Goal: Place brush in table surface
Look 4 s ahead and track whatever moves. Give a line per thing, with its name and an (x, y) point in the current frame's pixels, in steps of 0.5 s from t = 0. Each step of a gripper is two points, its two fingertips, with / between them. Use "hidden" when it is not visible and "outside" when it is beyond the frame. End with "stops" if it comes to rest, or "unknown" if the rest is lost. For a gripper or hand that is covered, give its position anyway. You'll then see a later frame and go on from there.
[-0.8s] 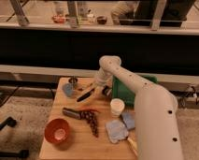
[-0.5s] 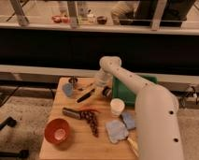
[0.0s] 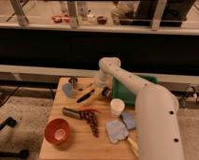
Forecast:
robot's right gripper: (93, 90)/(93, 89) (92, 91)/(92, 90) (93, 93)/(91, 89) (95, 98)/(89, 84) (95, 98)/(89, 84) (96, 98)/(89, 84) (96, 98)/(88, 83) (97, 95)/(89, 80) (98, 92)/(90, 77)

